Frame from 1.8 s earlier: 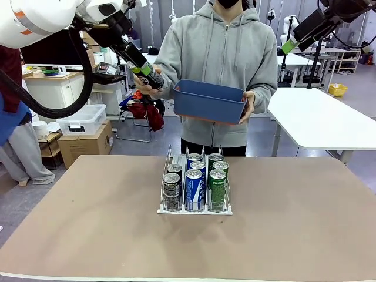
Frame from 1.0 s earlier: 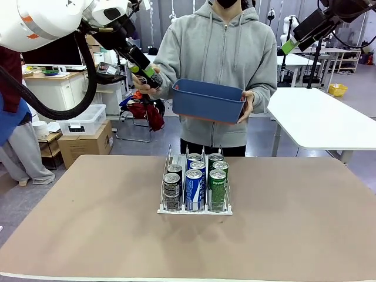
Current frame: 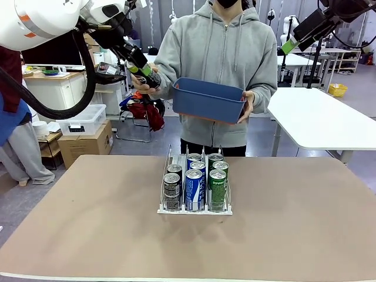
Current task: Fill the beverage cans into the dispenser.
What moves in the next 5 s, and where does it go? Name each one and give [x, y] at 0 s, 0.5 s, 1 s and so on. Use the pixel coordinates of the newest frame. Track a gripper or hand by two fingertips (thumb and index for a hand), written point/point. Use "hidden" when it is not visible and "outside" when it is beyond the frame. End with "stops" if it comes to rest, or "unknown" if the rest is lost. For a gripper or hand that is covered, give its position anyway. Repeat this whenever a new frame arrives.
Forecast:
black Pepsi can with lime band: [147, 75] [147, 75] [147, 76] [147, 76] [147, 78] [147, 78] [147, 83] [142, 114] [140, 145] [140, 147] [144, 162]
blue plastic bin: [209, 100] [209, 101] [209, 101] [208, 101] [203, 100] [200, 100] [206, 102] [211, 103] [214, 103] stops
hand on the left: [157, 69]/[140, 84] [157, 70]/[140, 85] [157, 70]/[140, 85] [157, 70]/[141, 86] [168, 81]/[165, 97] [170, 85]/[176, 102] [175, 87]/[175, 108] [182, 89]/[177, 112] [185, 89]/[181, 112] stops
hand on the right: [243, 94]/[242, 118] [243, 94]/[242, 118] [243, 94]/[243, 118] [242, 93]/[241, 117] [237, 90]/[236, 115] [233, 89]/[234, 113] [238, 92]/[240, 115] [243, 93]/[245, 115] [246, 92]/[247, 114] stops
robot's left gripper: [147, 73]/[137, 68] [148, 74]/[138, 68] [148, 74]/[138, 68] [148, 74]/[138, 69] [148, 75]/[139, 70] [149, 75]/[139, 70] [149, 76]/[139, 71] [144, 114]/[134, 106] [141, 148]/[133, 137] [140, 144]/[132, 133] [146, 168]/[138, 155]

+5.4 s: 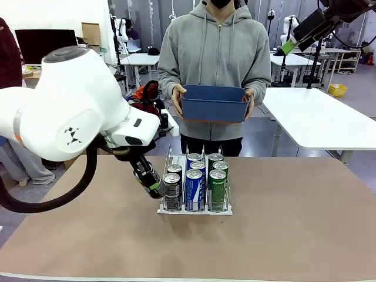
black Pepsi can with lime band: [151, 181] [158, 194] [160, 197] [162, 191] [165, 186] [166, 184] [167, 182] [169, 184] [171, 191] stops
black soda can: [172, 192] [172, 192] [172, 192] [172, 188] [172, 184] [172, 181] [172, 179] [172, 178] [171, 180] stops
black soda can: [175, 181] [175, 181] [175, 181] [175, 178] [175, 176] [175, 174] [176, 172] [176, 171] hidden hidden [176, 173]
robot's left gripper: [155, 187]/[149, 173] [162, 202]/[156, 188] [163, 203]/[157, 189] [168, 201]/[161, 187] [167, 192]/[161, 180] [171, 182]/[163, 171] [171, 184]/[164, 172] [172, 188]/[164, 176] [174, 194]/[166, 182] [174, 187]/[161, 171] [172, 183]/[157, 167]

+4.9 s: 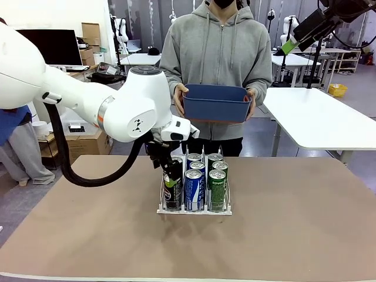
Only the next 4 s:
robot's left gripper: [172, 183]/[158, 167] [173, 183]/[158, 167] [174, 175]/[162, 160] [132, 112]/[127, 99] [120, 63]/[119, 55] [102, 35]/[100, 31] stops

